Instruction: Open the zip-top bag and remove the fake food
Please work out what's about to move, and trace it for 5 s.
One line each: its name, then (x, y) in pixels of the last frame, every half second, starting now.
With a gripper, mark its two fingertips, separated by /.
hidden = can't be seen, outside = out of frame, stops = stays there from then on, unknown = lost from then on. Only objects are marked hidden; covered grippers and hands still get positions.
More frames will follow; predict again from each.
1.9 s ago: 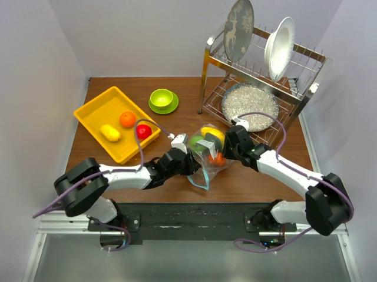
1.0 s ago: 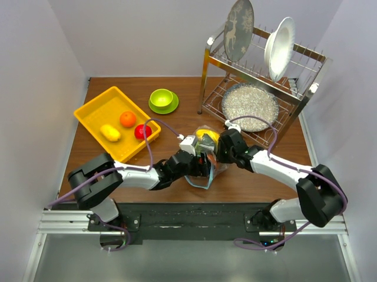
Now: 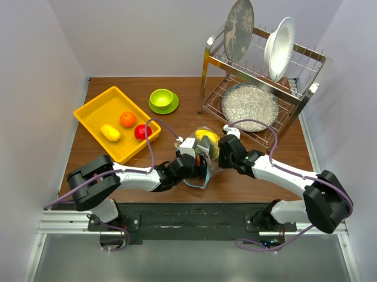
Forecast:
small orange toy pumpkin: (199, 162) (193, 164) (193, 165) (192, 169) (190, 174) (188, 173) (182, 171) (160, 165) hidden hidden (115, 107)
dark green toy avocado: (204, 146) (202, 152) (202, 154) (203, 156) stops
robot's left gripper: (194, 164)/(209, 167) (189, 167)/(203, 169) (187, 166)/(204, 169) (185, 163)/(203, 165) (185, 165)/(199, 166) (182, 169)/(197, 171) (179, 167)/(193, 169) (152, 165)/(167, 163) (116, 117)/(128, 108) (110, 111)/(121, 103) (101, 107)/(115, 97)
robot's right gripper: (220, 161)/(220, 161) (223, 162)/(223, 162) (224, 161)/(224, 161) (224, 161)/(224, 161) (225, 161)/(225, 161) (224, 161)/(224, 161) (225, 161)/(225, 161) (225, 161)/(225, 161) (220, 155)/(223, 155) (217, 152)/(225, 152) (214, 154)/(230, 152)

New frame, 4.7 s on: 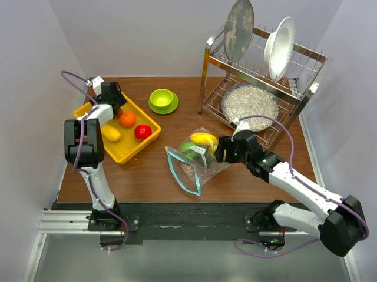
small orange toy pumpkin: (115, 110) (115, 105) (114, 100) stops
small green toy watermelon: (188, 150) (188, 150) (188, 150) (188, 149) (189, 150) (189, 153) (187, 156) (181, 159) (162, 152) (132, 127) (111, 115)
yellow toy mango: (203, 139) (203, 139) (203, 139) (203, 141) (204, 142) hidden hidden hidden hidden hidden (211, 140)
robot's left gripper: (105, 111)/(119, 102) (104, 107)/(112, 101) (156, 158)/(159, 157) (177, 163)/(182, 162) (179, 157)/(191, 156) (180, 155)/(196, 155) (183, 159)/(198, 159) (178, 159)/(194, 159) (160, 159)/(175, 157) (119, 123)/(132, 113) (101, 120)/(113, 110)
robot's right gripper: (215, 153)/(228, 152) (215, 151)/(231, 150) (213, 145)/(228, 145) (193, 131)/(203, 130) (190, 138)/(193, 137) (191, 144)/(193, 143) (193, 149)/(195, 149) (200, 146)/(202, 146) (198, 143)/(200, 143) (198, 138)/(200, 138) (206, 141)/(209, 140)

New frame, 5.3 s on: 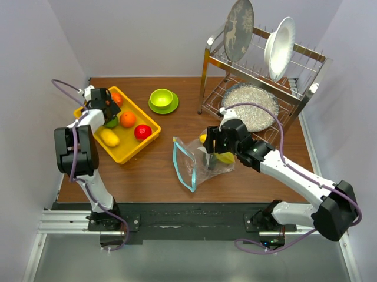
dark green toy avocado: (209, 160) (209, 160) (209, 160) (209, 160) (205, 158) (201, 158) (199, 159) (189, 162) (164, 159) hidden hidden
yellow toy mango: (211, 140) (211, 140) (211, 140) (211, 140) (210, 140) (207, 139) (205, 136) (202, 135) stops
yellow-green toy starfruit: (224, 156) (224, 156) (224, 156) (224, 156) (222, 155) (220, 155) hidden hidden (218, 146) stops
robot's left gripper: (99, 122)/(114, 112) (123, 120)/(134, 114) (172, 158)/(174, 158) (187, 163)/(189, 163) (192, 165)/(200, 165) (194, 159)/(207, 160) (194, 159)/(206, 160) (186, 163)/(198, 164) (158, 161)/(169, 158) (123, 145)/(134, 138) (119, 142)/(135, 132)
robot's right gripper: (204, 144)/(217, 141) (207, 143)/(223, 140) (215, 142)/(222, 142) (219, 152)/(221, 152) (213, 157)/(215, 157) (210, 152)/(212, 152) (207, 153)/(208, 153) (210, 152)/(211, 153) (212, 151)/(213, 151) (211, 149)/(213, 149) (208, 147)/(218, 147)

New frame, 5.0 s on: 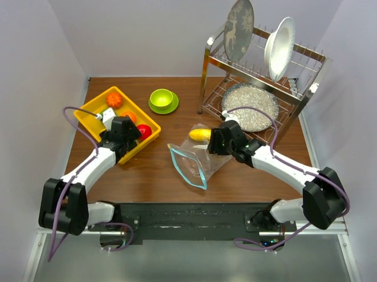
clear zip-top bag with blue seal: (200, 156) (200, 156) (200, 156) (202, 156) (205, 157) (206, 158) (208, 160) (211, 159) stops
yellow toy mango: (201, 135) (201, 135) (201, 135) (201, 136) (198, 144) (196, 161) (198, 165) (200, 165) (201, 163) (196, 166) (179, 166)
yellow-green toy starfruit: (218, 146) (218, 146) (218, 146) (218, 147) (216, 151) (214, 160) (215, 165) stops
robot's left gripper: (119, 142)/(135, 132) (157, 153)/(161, 152) (180, 168)/(183, 168) (186, 168)/(188, 168) (187, 169)/(188, 169) (187, 170)/(189, 170) (186, 169)/(195, 169) (191, 162)/(207, 165) (192, 164)/(204, 166) (189, 168)/(200, 170) (172, 173)/(184, 175)
robot's right gripper: (208, 147)/(218, 147) (204, 137)/(220, 137) (201, 127)/(217, 128) (201, 128)/(210, 127) (208, 125)/(208, 125) (210, 127)/(210, 127) (215, 131)/(226, 131) (219, 143)/(226, 143) (220, 145)/(223, 145) stops

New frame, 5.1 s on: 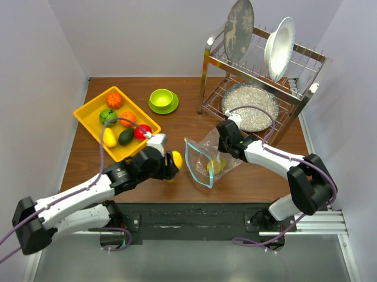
clear zip-top bag with blue seal: (211, 157) (210, 157) (208, 159) (207, 159) (207, 159) (207, 159) (206, 159) (205, 160) (203, 162) (202, 160) (201, 157)
yellow toy mango: (174, 165) (123, 129) (105, 123) (99, 126) stops
yellow-green toy starfruit: (216, 166) (216, 165) (216, 165) (216, 165) (216, 165) (216, 165) (216, 165) (211, 169) (206, 172) (204, 169) (199, 166)
robot's left gripper: (166, 168)/(177, 170) (119, 129)/(130, 123) (95, 130)/(104, 122) (91, 126)/(105, 114) (125, 129)/(134, 125) (176, 167)/(181, 167) (195, 169)/(201, 171) (201, 166)/(212, 170) (200, 168)/(211, 173) (201, 168)/(209, 172) (193, 167)/(202, 170)
robot's right gripper: (222, 145)/(223, 145) (220, 143)/(221, 143) (216, 142)/(218, 142) (212, 142)/(218, 142) (215, 139)/(226, 140) (226, 149)/(233, 150) (225, 157)/(228, 157) (217, 163)/(219, 163) (214, 162)/(216, 162) (219, 160)/(219, 160) (223, 158)/(223, 158)

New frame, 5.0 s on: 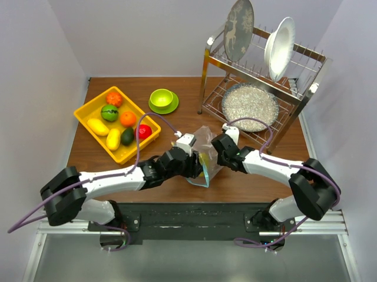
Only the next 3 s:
yellow-green toy starfruit: (200, 165) (184, 173) (165, 142) hidden hidden (125, 109) (125, 109)
robot's left gripper: (195, 166)/(203, 169) (178, 175)/(186, 178) (159, 147)/(168, 147) (127, 112)/(136, 108) (121, 108)/(129, 104) (115, 109)/(131, 100) (139, 115)/(158, 109)
robot's right gripper: (223, 158)/(223, 158) (226, 155)/(226, 155) (224, 155)/(225, 155) (222, 150)/(223, 150) (222, 146)/(223, 146) (222, 146)/(224, 146) (221, 147)/(228, 147)

